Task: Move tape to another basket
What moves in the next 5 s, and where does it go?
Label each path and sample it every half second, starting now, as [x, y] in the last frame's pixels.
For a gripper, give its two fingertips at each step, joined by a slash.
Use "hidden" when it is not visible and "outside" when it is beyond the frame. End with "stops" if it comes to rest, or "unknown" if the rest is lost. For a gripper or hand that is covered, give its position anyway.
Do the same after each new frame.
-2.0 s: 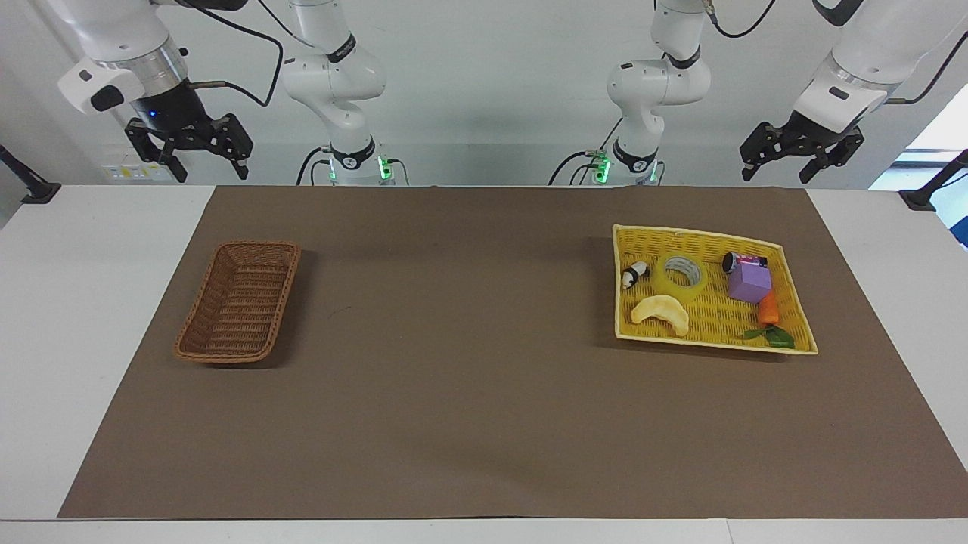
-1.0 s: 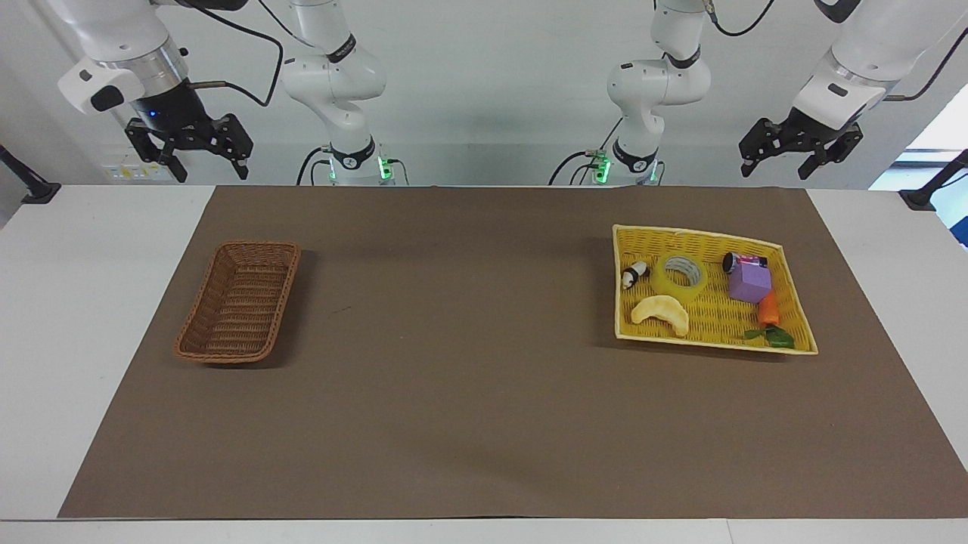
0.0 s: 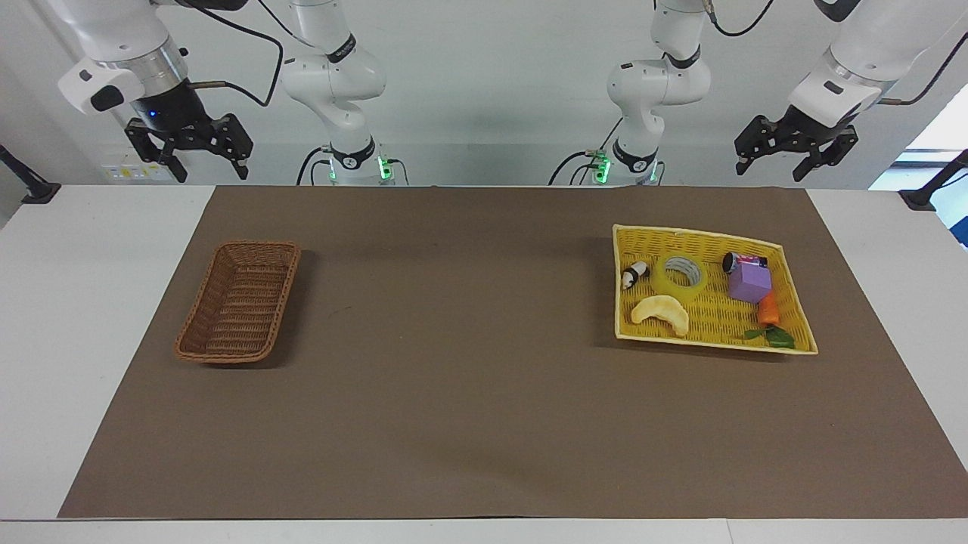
yellow tape roll: [679, 277] [679, 277] [679, 277] [679, 277] [679, 277] [679, 277] [680, 277] [684, 277] [702, 266] [691, 264] [636, 263]
robot's left gripper: [743, 171]/[796, 176] [752, 170]/[805, 181] [766, 201]/[816, 218] [734, 238]/[778, 256] [703, 262]/[741, 279] [691, 274]/[723, 287] [690, 286]/[703, 290] [697, 285]/[706, 288] [718, 273]/[727, 275] [711, 269]/[720, 270] [646, 266]/[656, 266]
robot's right gripper: [185, 177]/[242, 175] [185, 177]/[242, 175] [185, 177]/[242, 175] [185, 177]/[242, 175] [185, 177]/[242, 175] [185, 177]/[242, 175] [185, 177]/[242, 175] [185, 177]/[242, 175] [185, 177]/[242, 175] [185, 177]/[242, 175] [241, 188]/[298, 179]

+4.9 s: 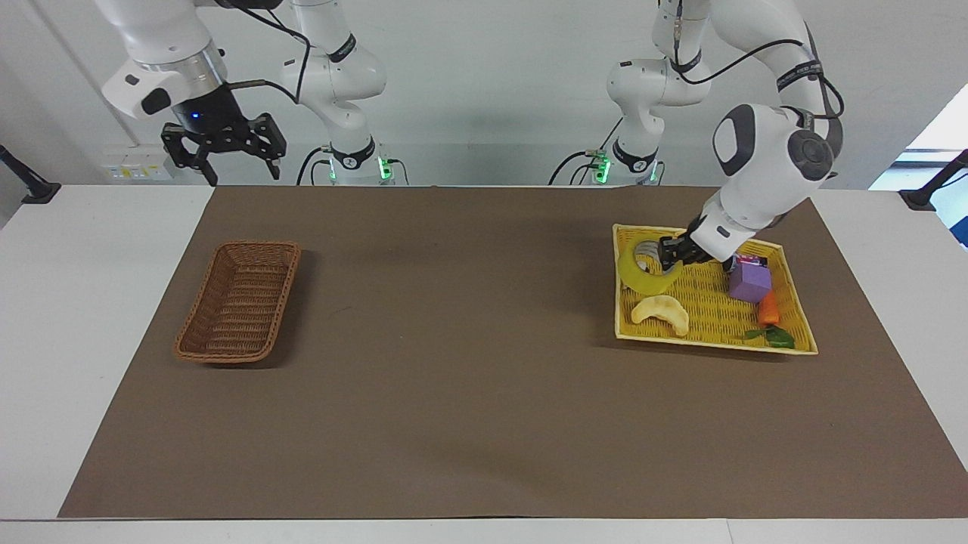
yellow tape roll: [649, 264] [569, 252] [501, 241] [482, 239] [478, 240] [462, 246] [422, 260] [343, 276] [269, 273] [255, 273] [247, 277]
robot's left gripper: [660, 268]/[670, 268] [580, 258]/[590, 259] [510, 246]/[519, 247] [494, 239]/[504, 240] [491, 239]/[501, 241] [490, 239]/[500, 241] [510, 233]/[545, 241] [605, 250]/[640, 250] [704, 245]/[749, 245] [742, 212]/[795, 214] [743, 211]/[795, 214]
robot's right gripper: [221, 183]/[279, 176] [356, 220]/[405, 205] [440, 238]/[484, 222] [443, 246]/[485, 231] [449, 248]/[479, 235] [462, 244]/[467, 242] [423, 264]/[423, 264] [330, 283]/[330, 283] [261, 279]/[261, 279] [243, 275]/[243, 275] [244, 281]/[244, 281]

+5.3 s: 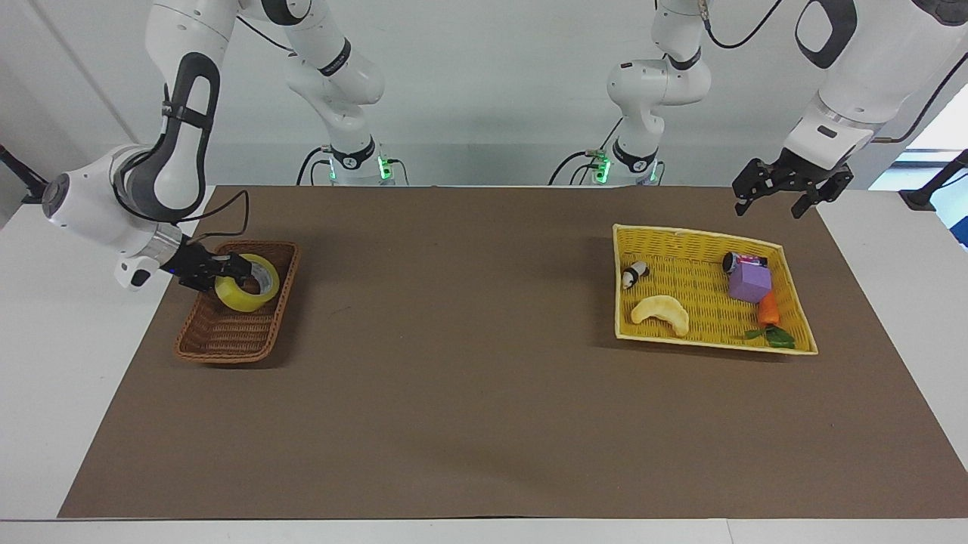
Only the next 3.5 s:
yellow tape roll: [247, 283] [241, 288] [234, 298] stops
robot's right gripper: [239, 287]/[246, 285] [218, 293]/[252, 281] [206, 304]/[247, 293] [212, 296]/[262, 296] [205, 223]/[257, 227] [191, 151]/[244, 155] stops

